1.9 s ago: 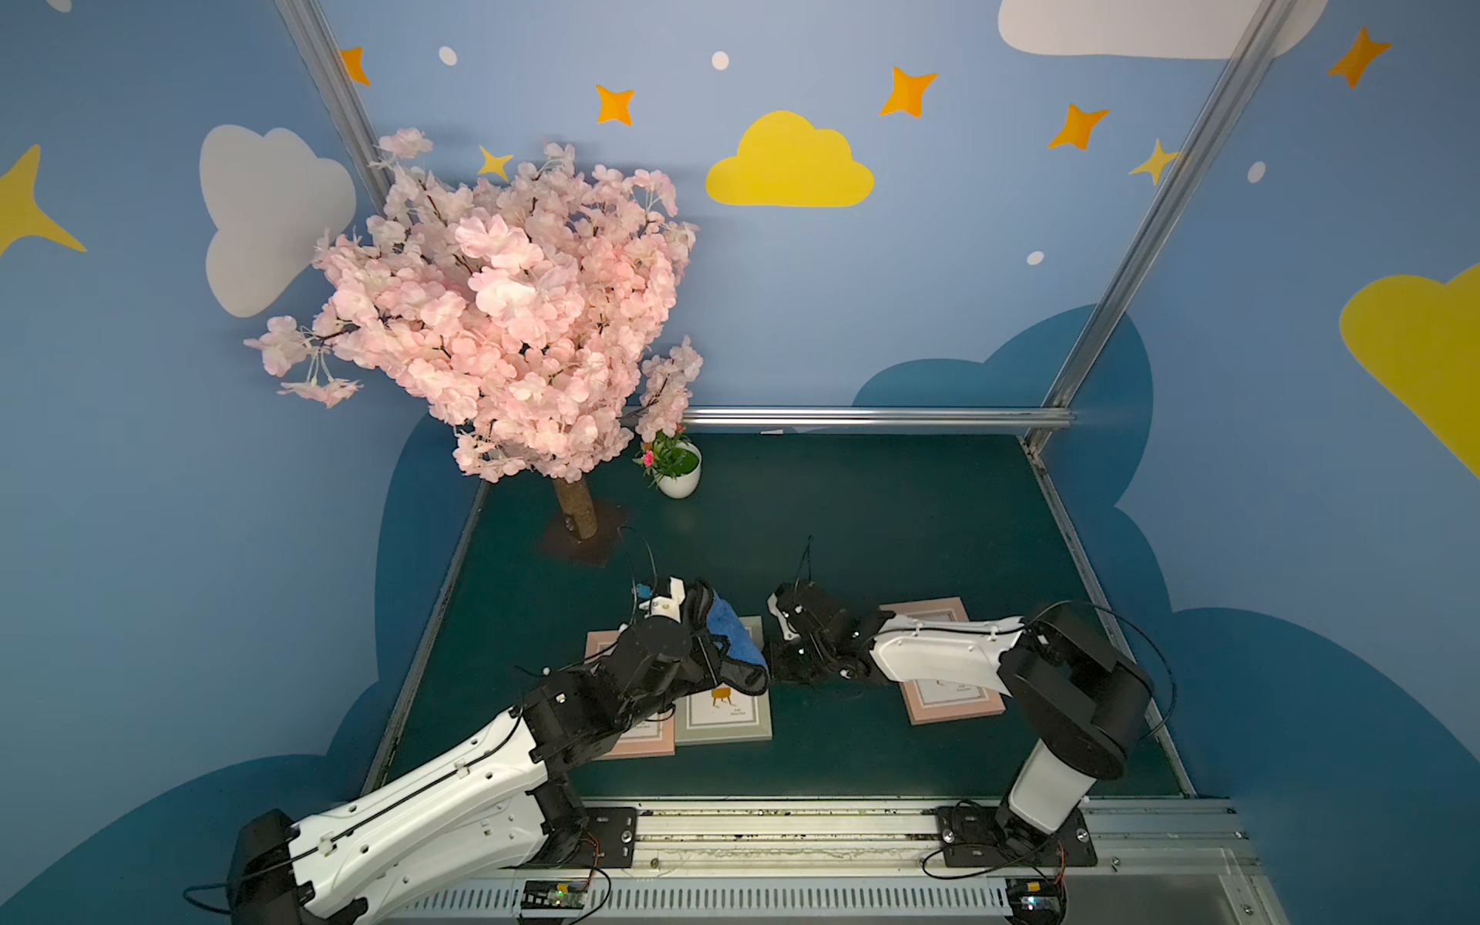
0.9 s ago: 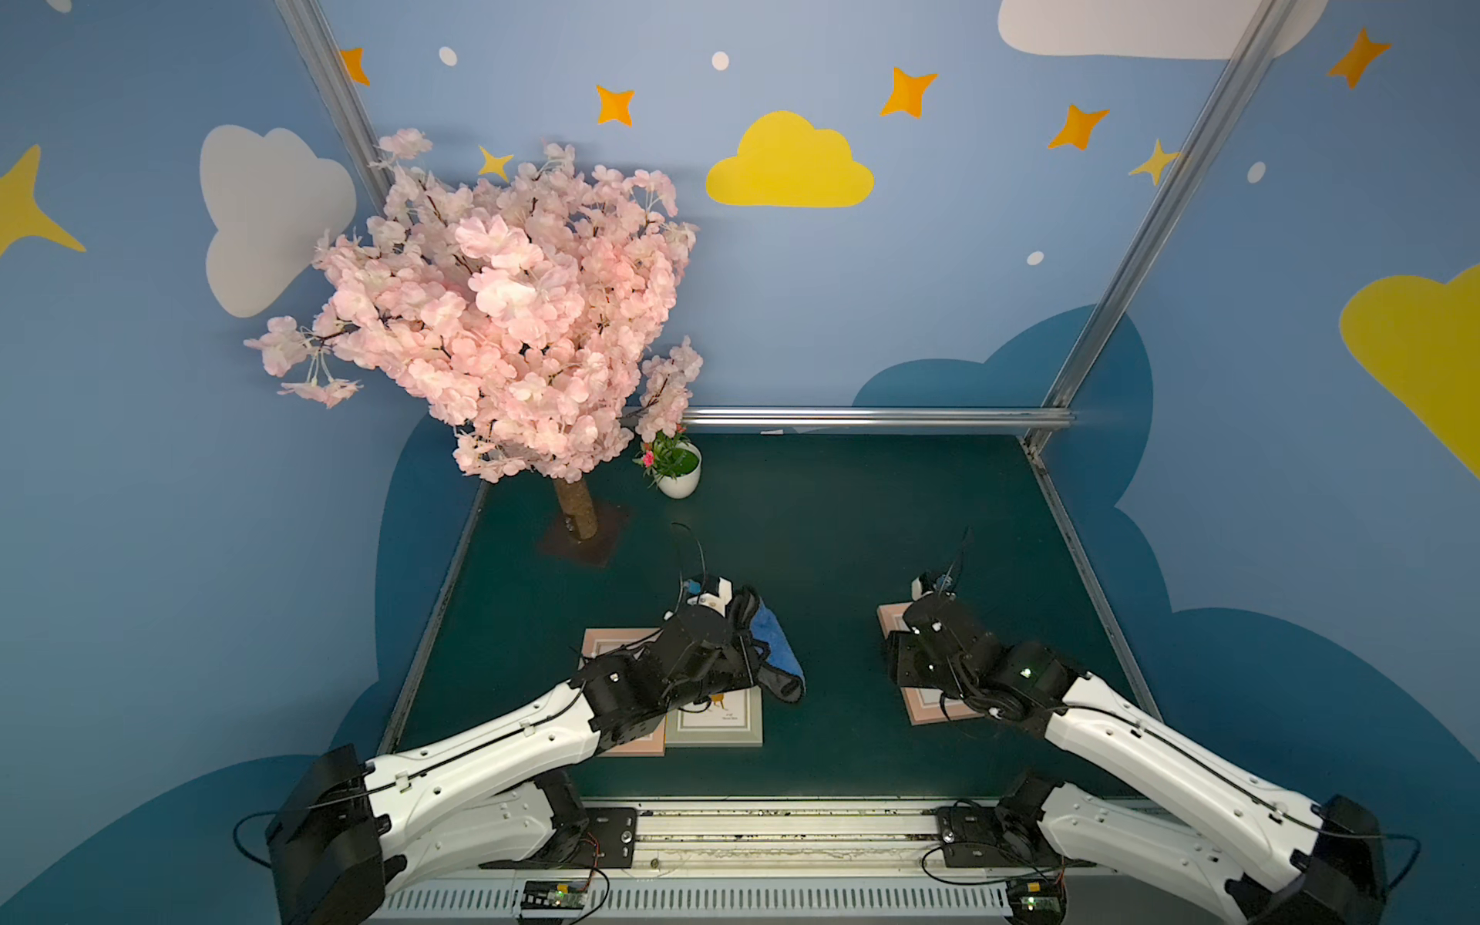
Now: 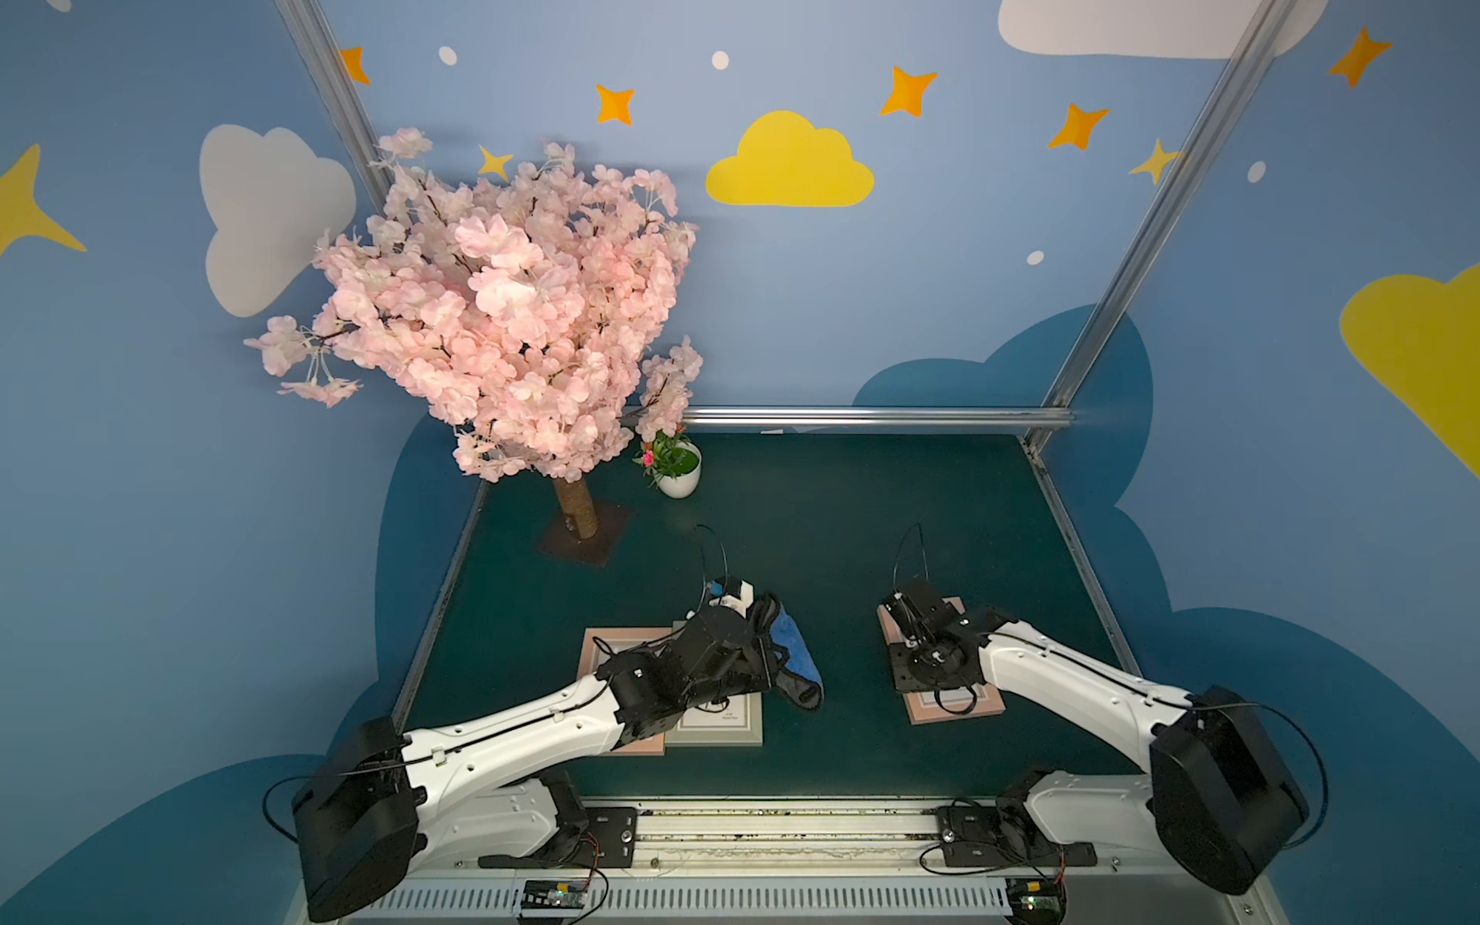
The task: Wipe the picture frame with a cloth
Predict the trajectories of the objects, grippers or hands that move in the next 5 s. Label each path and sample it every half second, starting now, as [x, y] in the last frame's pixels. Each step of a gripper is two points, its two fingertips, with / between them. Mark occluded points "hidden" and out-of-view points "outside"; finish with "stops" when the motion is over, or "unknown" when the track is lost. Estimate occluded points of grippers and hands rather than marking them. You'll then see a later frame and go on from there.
blue and grey cloth: [784, 652] [784, 652] [784, 652] [782, 650] [776, 646] [759, 647] [772, 637] [802, 606] [823, 581] [831, 580] [849, 590]
pink picture frame: [941, 659] [939, 659] [939, 659] [929, 663] [889, 676] [857, 682] stops
robot's left gripper: [786, 654]/[788, 654] [785, 655]/[787, 655] [784, 656]/[786, 656] [783, 653]/[785, 653] [776, 651]/[778, 650] [760, 650]/[762, 650] [763, 644]/[765, 644] [809, 602]/[811, 602] [831, 578]/[833, 577] [834, 583]/[835, 582] [810, 601]/[836, 597]
robot's right gripper: [898, 672]/[925, 670] [888, 666]/[908, 664] [886, 667]/[909, 665] [881, 672]/[902, 670] [842, 688]/[859, 686] [799, 690]/[815, 688] [817, 655]/[847, 657] [860, 600]/[882, 637] [839, 556]/[836, 602] [838, 567]/[837, 583] [850, 576]/[850, 577]

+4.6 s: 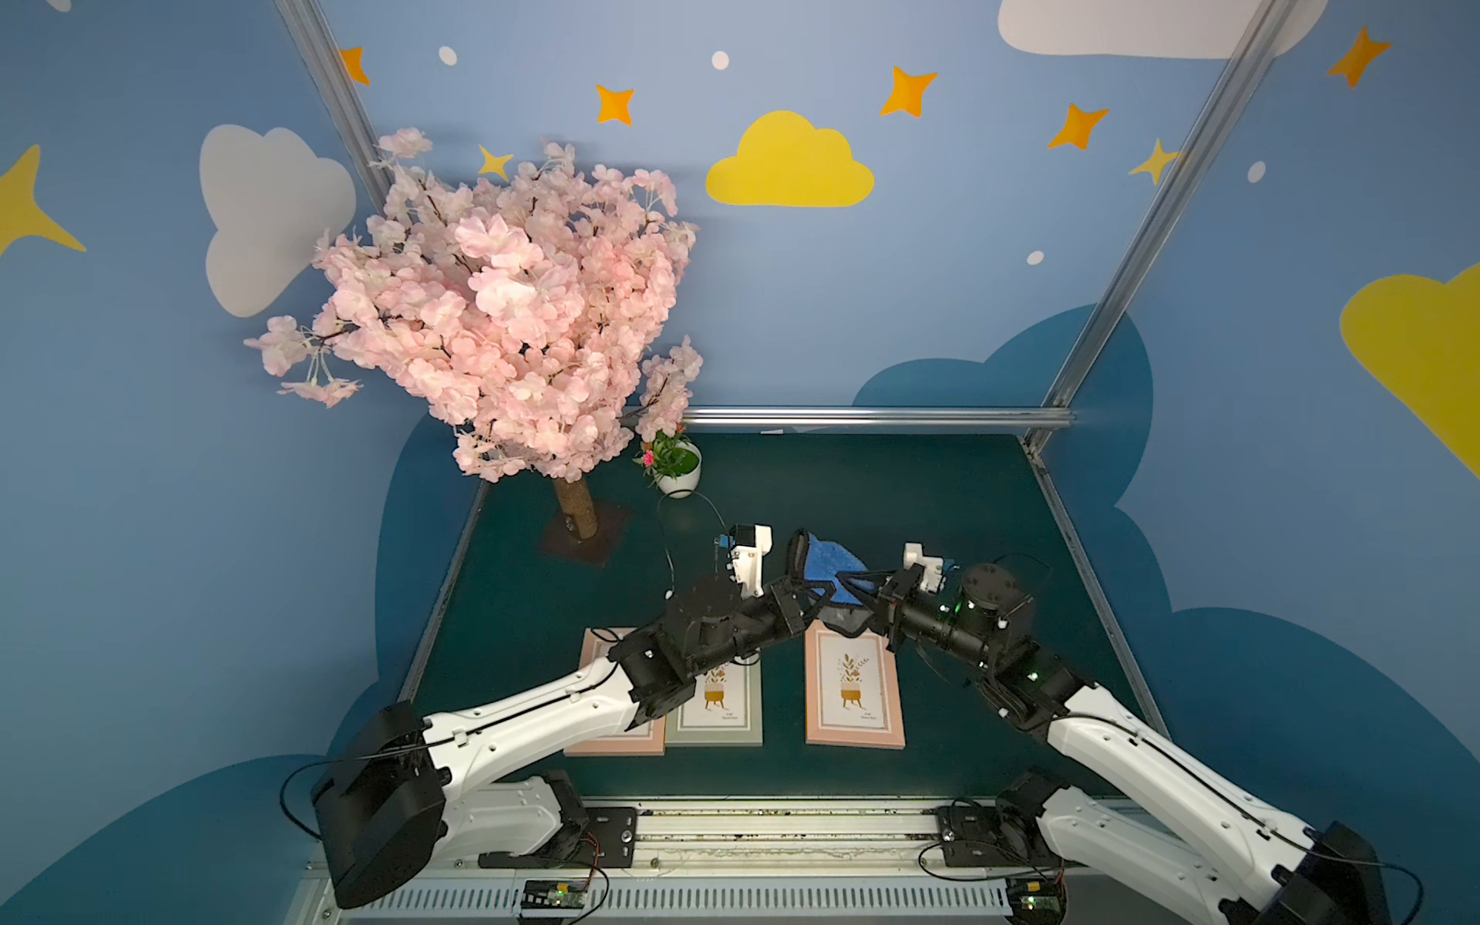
blue and grey cloth: [832, 580] [853, 592] [916, 650] [909, 661] [888, 645] [872, 641] [874, 679] [876, 707] [876, 693] [872, 656] [872, 670]
robot's left gripper: [832, 587]/[833, 586] [802, 608]/[831, 604] [785, 650]/[816, 649] [812, 672]/[832, 671] [804, 686]/[824, 685] stops
robot's right gripper: [838, 573]/[838, 580] [857, 583]/[857, 584] [916, 643]/[917, 643] [910, 660]/[912, 660] [888, 642]/[890, 642] [879, 643]/[880, 643] [883, 679]/[885, 679] [887, 714]/[889, 714] [887, 703]/[888, 703] [879, 649]/[881, 649] [871, 685]/[873, 685]

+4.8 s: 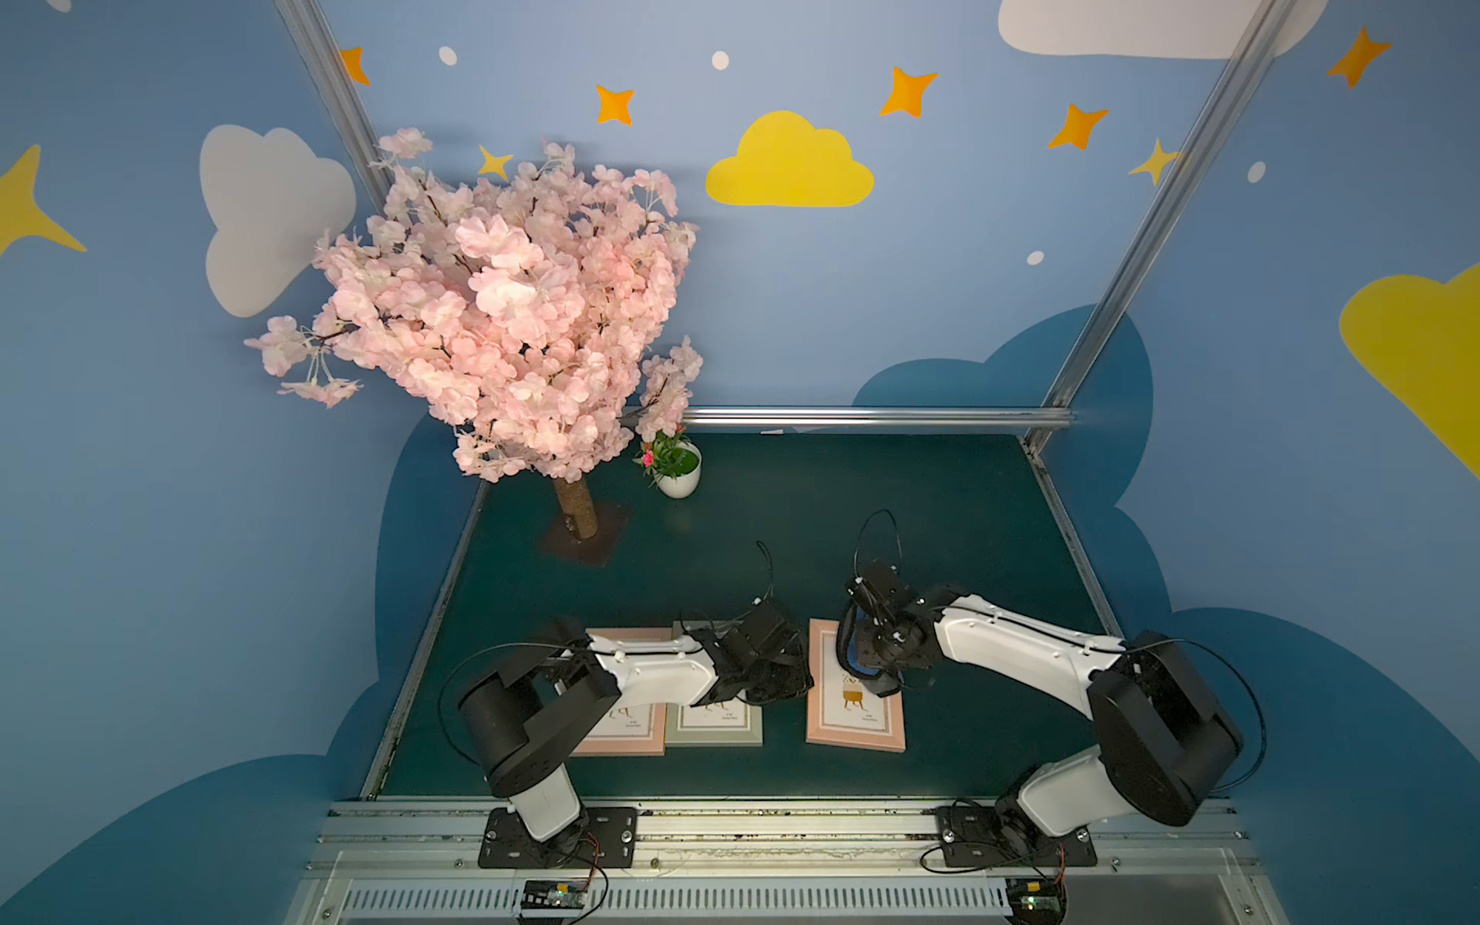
blue and grey cloth: [869, 645] [876, 708] [892, 717] [899, 697] [882, 669] [863, 636] [869, 651] [875, 667] [881, 682] stops
robot's right gripper: [878, 654]/[879, 654] [879, 724]/[881, 724] [901, 730]/[903, 730] [908, 705]/[909, 706] [885, 673]/[886, 673] [863, 644]/[865, 644] [887, 705]/[889, 705] [895, 728]/[896, 728] [890, 688]/[891, 688] [885, 656]/[886, 656] [889, 696]/[890, 696]

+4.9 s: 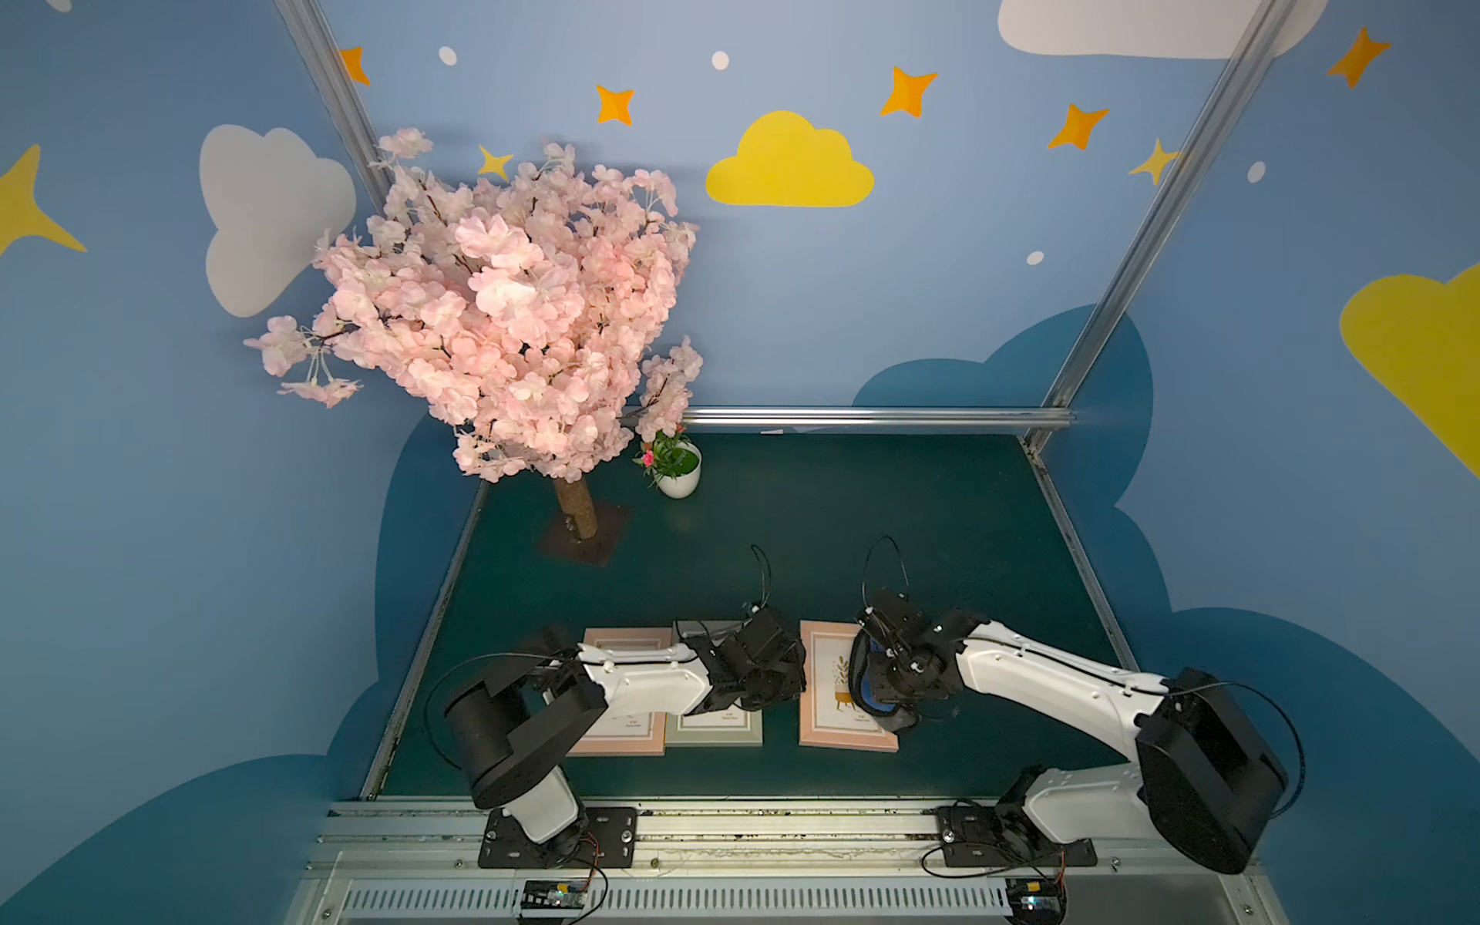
blue and grey cloth: [881, 682] [881, 677] [881, 671] [881, 666] [879, 660] [880, 701] [876, 702] [865, 654] [858, 663] [858, 701] [854, 689]
robot's right gripper: [887, 686]/[889, 686] [891, 710]/[893, 710] [891, 710]/[892, 710] [887, 675]/[888, 675] [884, 656]/[885, 656] [887, 716]/[888, 716] [887, 720]/[889, 720] [873, 658]/[875, 659] [856, 649]/[857, 649] [866, 717]/[867, 717] [861, 705]/[862, 705]

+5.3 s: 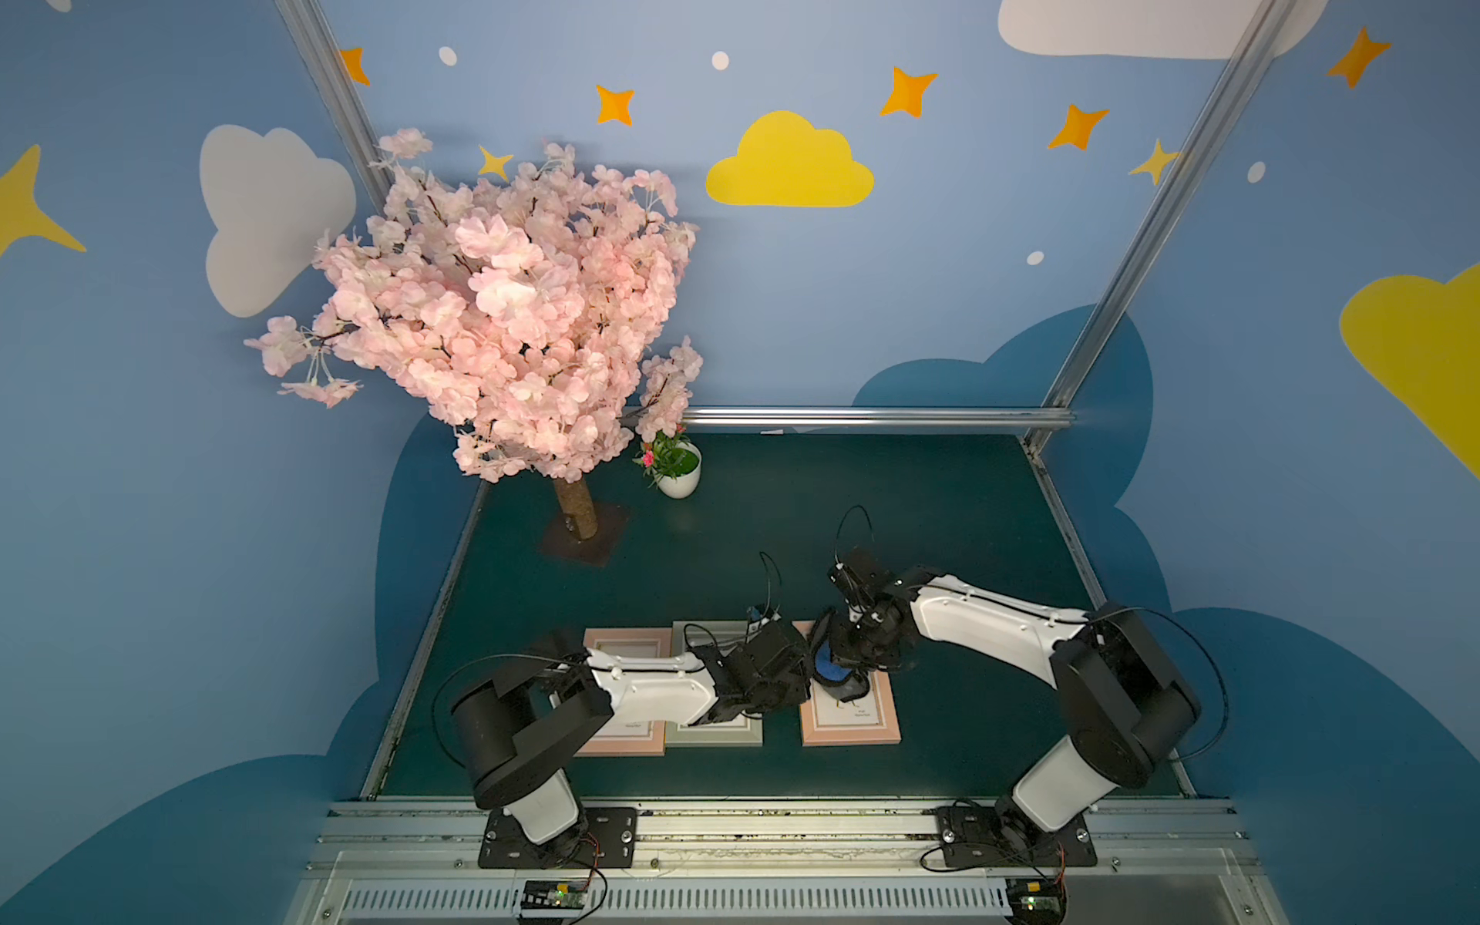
blue and grey cloth: [842, 654] [843, 661] [851, 689] [853, 694] [837, 657] [848, 686] [861, 724] [862, 712] [852, 672] [866, 715] [873, 728]
pink picture frame: [846, 680] [849, 675] [852, 684] [856, 696] [856, 696] [856, 696] [856, 696] [858, 696] [861, 697] stops
robot's right gripper: [844, 662]/[846, 662] [840, 653]/[841, 653] [853, 717]/[854, 717] [859, 702]/[861, 702] [839, 660]/[840, 660] [850, 683]/[852, 684] [870, 735]/[871, 735] [870, 718]/[871, 718] [847, 664]/[849, 664] [865, 723]/[867, 723] [878, 737]/[880, 737]

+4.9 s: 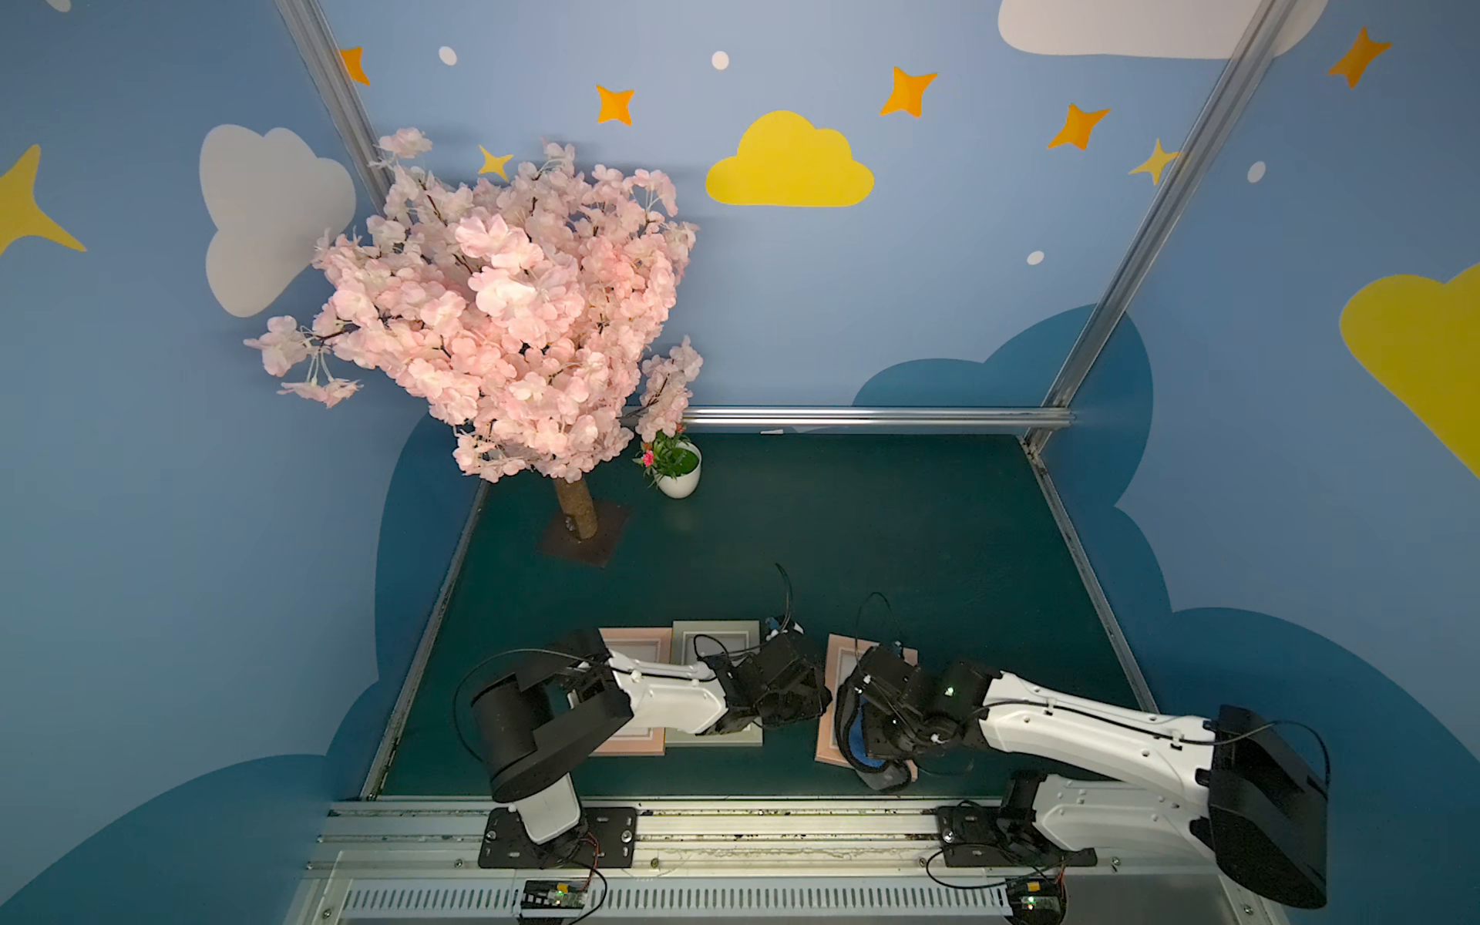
blue and grey cloth: [874, 738] [867, 689] [865, 673] [888, 641] [867, 620] [856, 634] [851, 638] [832, 685] [832, 748] [842, 739] [849, 733]
robot's left gripper: [821, 700]/[830, 699] [821, 700]/[830, 699] [805, 701]/[820, 697] [793, 638]/[825, 630] [827, 624]/[859, 616] [848, 609]/[858, 605] [848, 609]/[849, 608] [815, 644]/[817, 644] [845, 727]/[847, 728] [856, 714]/[859, 715] [854, 706]/[857, 707]
robot's right gripper: [877, 740]/[879, 740] [871, 693]/[873, 693] [870, 675]/[872, 675] [893, 641]/[894, 642] [873, 621]/[873, 622] [855, 634]/[856, 634] [852, 639]/[872, 638] [903, 676]/[942, 681] [927, 725]/[960, 735] [906, 723]/[925, 730] [905, 711]/[913, 714]

